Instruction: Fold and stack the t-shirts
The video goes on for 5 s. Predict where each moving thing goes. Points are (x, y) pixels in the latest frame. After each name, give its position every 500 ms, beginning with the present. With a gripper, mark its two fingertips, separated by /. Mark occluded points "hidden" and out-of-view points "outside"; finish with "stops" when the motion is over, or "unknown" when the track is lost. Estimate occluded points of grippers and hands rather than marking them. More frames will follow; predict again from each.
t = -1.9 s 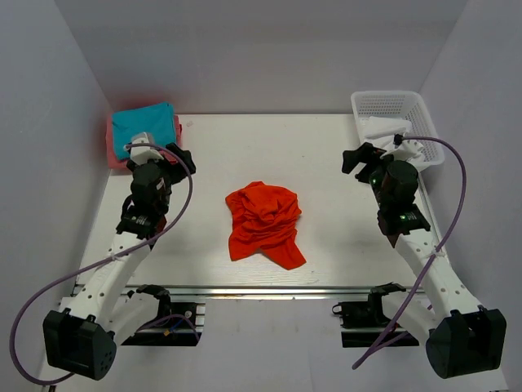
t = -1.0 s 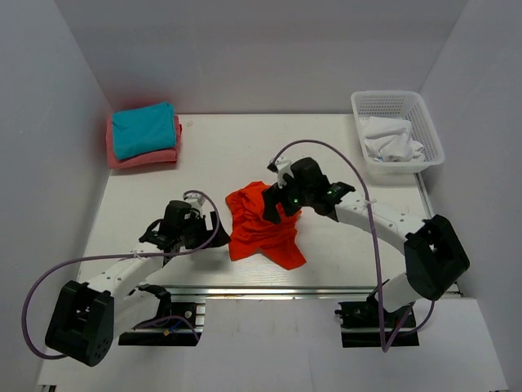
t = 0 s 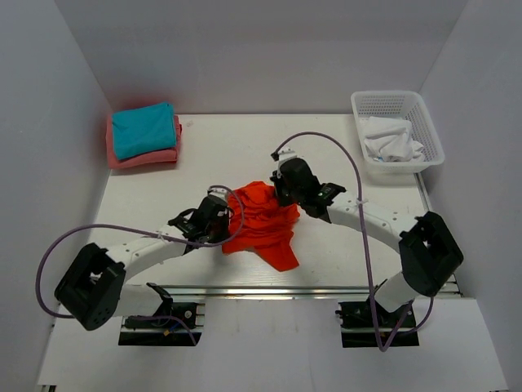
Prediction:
red-orange t-shirt: (261, 223) (255, 190) (275, 149) (290, 139) (303, 157) (297, 191) (286, 189) (285, 188) (284, 187) (280, 181) (274, 175)
robot's left gripper: (228, 235)/(228, 235) (195, 163)/(195, 163) (170, 112)/(170, 112) (152, 79)/(152, 79) (179, 103)/(179, 103) (209, 171)/(209, 171) (186, 173)/(203, 167) (184, 166)/(206, 159) (203, 176)/(224, 173) (202, 202)/(222, 195) (187, 219)/(210, 211)
robot's right gripper: (276, 193)/(276, 193) (319, 147)/(319, 147) (360, 100)/(360, 100) (414, 57)/(414, 57) (390, 61)/(390, 61) (296, 115)/(296, 115) (268, 121)/(285, 114) (286, 147)/(310, 143) (308, 205)/(332, 208) (309, 185)/(331, 190) (299, 161)/(321, 161)

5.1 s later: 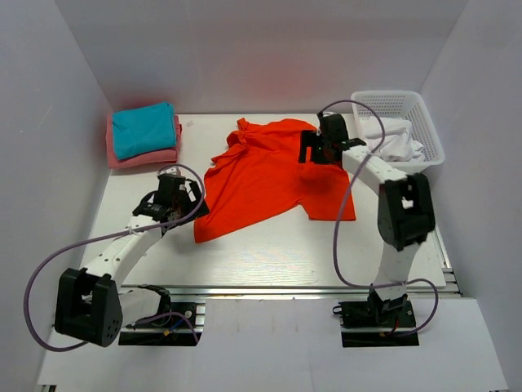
red-orange t-shirt: (273, 174) (273, 174) (273, 174) (273, 174) (274, 172) (277, 160) (281, 152) (295, 137) (299, 157) (298, 201) (272, 212)
robot's left gripper: (184, 220)/(207, 211) (188, 243)/(207, 236) (203, 234)/(203, 234) (202, 232)/(202, 232) (204, 233)/(204, 233) (205, 180)/(205, 180) (179, 117)/(179, 117) (142, 94)/(142, 94) (107, 113)/(107, 113) (113, 142)/(113, 142) (164, 147)/(164, 147)
robot's right gripper: (301, 159)/(323, 160) (317, 175)/(341, 179) (332, 188)/(356, 196) (342, 209)/(361, 216) (347, 211)/(347, 211) (351, 158)/(351, 158) (386, 84)/(386, 84) (458, 29)/(458, 29) outside (498, 96)/(498, 96) (378, 115)/(378, 115)

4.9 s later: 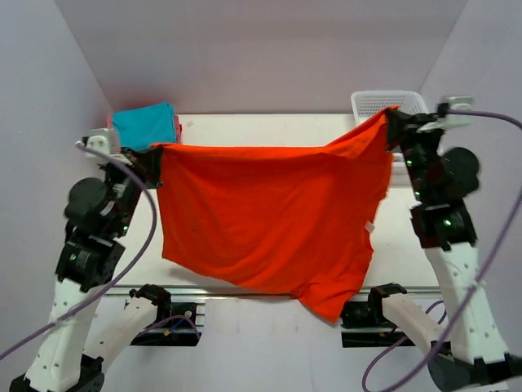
red-orange t-shirt: (273, 214) (268, 204) (268, 199) (268, 194) stops
robot's left gripper: (160, 145)/(160, 145) (175, 161)/(175, 161) (183, 145)/(183, 145) (197, 124)/(198, 124) (191, 121)/(212, 119) (197, 141)/(218, 138) (191, 194)/(213, 189) (193, 200)/(214, 192) (185, 199)/(207, 190) (162, 227)/(180, 213) (172, 225)/(172, 225)
robot's right gripper: (391, 107)/(391, 107) (353, 121)/(353, 121) (339, 115)/(339, 115) (331, 108)/(331, 108) (318, 104)/(340, 105) (309, 124)/(332, 126) (307, 186)/(328, 191) (310, 181)/(331, 186) (311, 171)/(332, 173) (304, 194)/(327, 192) (298, 215)/(321, 209)

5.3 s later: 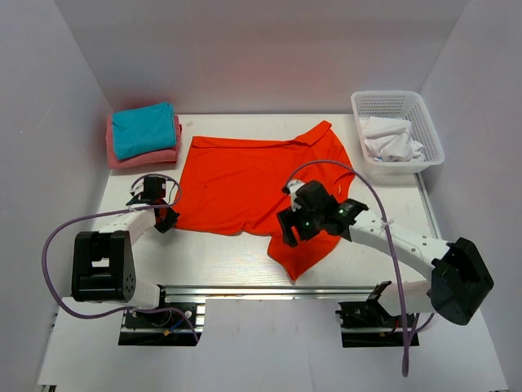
red-orange t-shirt: (268, 194) (268, 194) (270, 195) (271, 197) (269, 193) (269, 184) (268, 180) stops
robot's left gripper: (172, 225)/(172, 225) (172, 225)/(172, 225) (172, 228)/(172, 228) (176, 228)/(176, 228) (179, 202)/(179, 202) (180, 184)/(180, 184) (180, 174)/(180, 174) (175, 173)/(192, 161) (177, 163)/(196, 151) (186, 189)/(206, 179) (182, 194)/(202, 184)
robot's right gripper: (284, 240)/(301, 229) (287, 275)/(298, 264) (312, 281)/(312, 281) (311, 270)/(311, 270) (314, 227)/(314, 227) (322, 198)/(322, 198) (325, 182)/(325, 182) (317, 170)/(325, 165) (320, 178)/(344, 174) (331, 223)/(347, 223) (348, 223)/(348, 223)

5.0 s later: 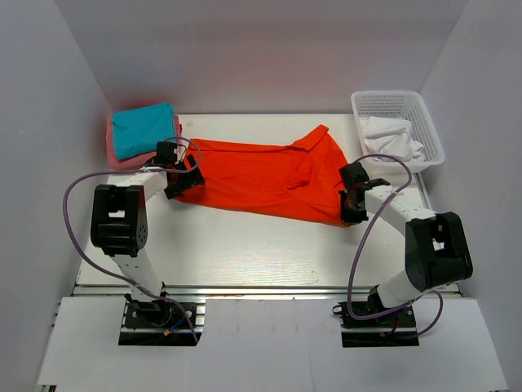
red-orange t-shirt: (268, 177) (268, 177) (266, 179) (266, 181) (269, 194) (272, 207) stops
robot's left gripper: (182, 194)/(202, 184) (181, 194)/(202, 184) (180, 197)/(201, 187) (180, 198)/(201, 188) (179, 210)/(200, 199) (173, 225)/(194, 211) (172, 207)/(193, 193) (170, 207)/(191, 194) (170, 205)/(191, 192) (170, 204)/(191, 191) (179, 205)/(200, 193)
robot's right gripper: (349, 223)/(349, 223) (353, 224)/(354, 224) (352, 214)/(375, 216) (311, 205)/(332, 208) (322, 217)/(343, 226) (326, 227)/(349, 232) (302, 210)/(322, 213) (306, 212)/(307, 212) (298, 196)/(298, 196) (276, 190)/(296, 190) (297, 201)/(318, 201)

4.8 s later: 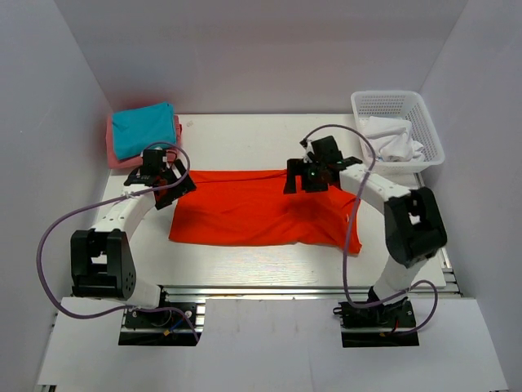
robot's left gripper: (172, 201)/(194, 189) (187, 223)/(207, 211) (182, 226)/(202, 212) (173, 191)/(194, 178) (178, 191)/(195, 182) (184, 186)/(191, 182) (186, 181)/(186, 181) (185, 174)/(185, 174) stops
robot's right gripper: (285, 192)/(306, 190) (316, 236)/(340, 239) (329, 237)/(352, 246) (322, 189)/(345, 193) (313, 179)/(335, 183) (312, 178)/(334, 182) (314, 178)/(336, 182) (313, 152)/(334, 158) (316, 144)/(330, 147) (319, 145)/(325, 147) (322, 146)/(322, 146)

